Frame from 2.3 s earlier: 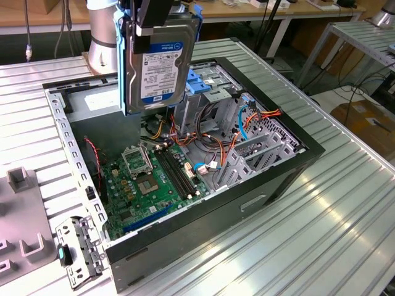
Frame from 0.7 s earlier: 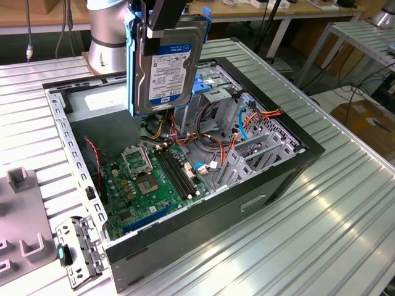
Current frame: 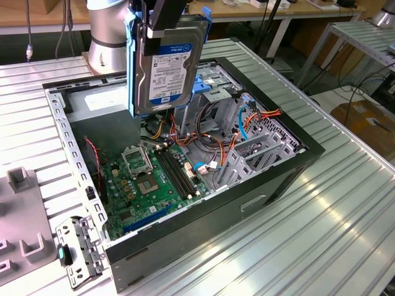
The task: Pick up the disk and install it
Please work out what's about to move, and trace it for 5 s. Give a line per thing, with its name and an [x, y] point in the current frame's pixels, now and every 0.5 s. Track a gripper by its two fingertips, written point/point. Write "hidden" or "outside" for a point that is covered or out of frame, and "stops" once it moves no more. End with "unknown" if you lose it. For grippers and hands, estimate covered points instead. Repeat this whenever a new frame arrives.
hard disk in blue caddy: [166, 66] [172, 73] [178, 78] [184, 81] [190, 83] [196, 86] [202, 90] [208, 95] [216, 99] [225, 98] [243, 100]
gripper: [145, 43]/[154, 54] [150, 49]/[158, 60] [157, 58]/[167, 70] [165, 64]/[175, 76] [174, 63]/[185, 75] [179, 62]/[190, 74] [181, 64]/[192, 76] [190, 74]/[201, 87] [197, 76]/[209, 89] [209, 75]/[221, 87] [229, 77]/[241, 89]

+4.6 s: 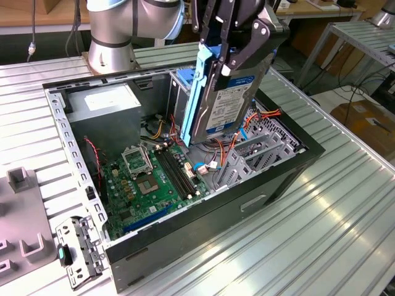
hard disk in blue caddy: [227, 98] [247, 100] [264, 100] [272, 103] [273, 108] [273, 110] [272, 113] [271, 115] [270, 118] [268, 122] [268, 123]
gripper: [212, 75]/[224, 87] [233, 78]/[246, 90] [253, 78]/[264, 89] [263, 81]/[275, 92] [266, 86]/[277, 97] [267, 88]/[278, 98] [266, 91]/[277, 102] [266, 94]/[277, 105] [265, 97]/[276, 108] [263, 101]/[274, 111] [263, 102]/[274, 112]

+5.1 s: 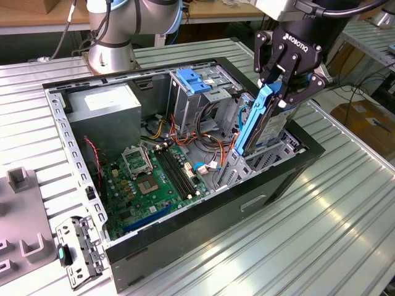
hard disk in blue caddy: [268, 123] [268, 123] [266, 127] [262, 136] [257, 144] [253, 153] [248, 162] stops
gripper: [263, 102]/[274, 112] [263, 103]/[274, 113] [263, 104]/[273, 115] [261, 104]/[274, 117] [259, 109]/[271, 122] [260, 121]/[263, 124] [261, 124]/[261, 125] [260, 125]/[260, 126] [260, 126]/[260, 126] [261, 125]/[261, 126] [263, 124]/[263, 125]

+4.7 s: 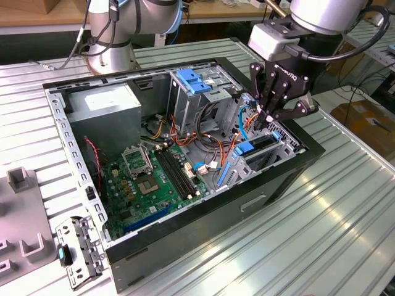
gripper: [263, 125]/[263, 125] [263, 124]/[263, 124] [265, 120]/[266, 121] [266, 120]/[266, 120] [266, 120]/[266, 120] [266, 120]/[266, 120] [267, 120]/[267, 120] [272, 118]/[272, 118] [275, 116]/[276, 116] stops

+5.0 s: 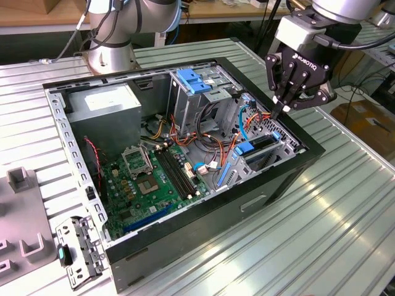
gripper: [278, 115]/[278, 115] [278, 115]/[278, 115] [278, 115]/[278, 115] [278, 114]/[278, 115] [279, 113]/[279, 113] [279, 112]/[280, 112] [286, 109]/[286, 109] [290, 105]/[291, 106] stops

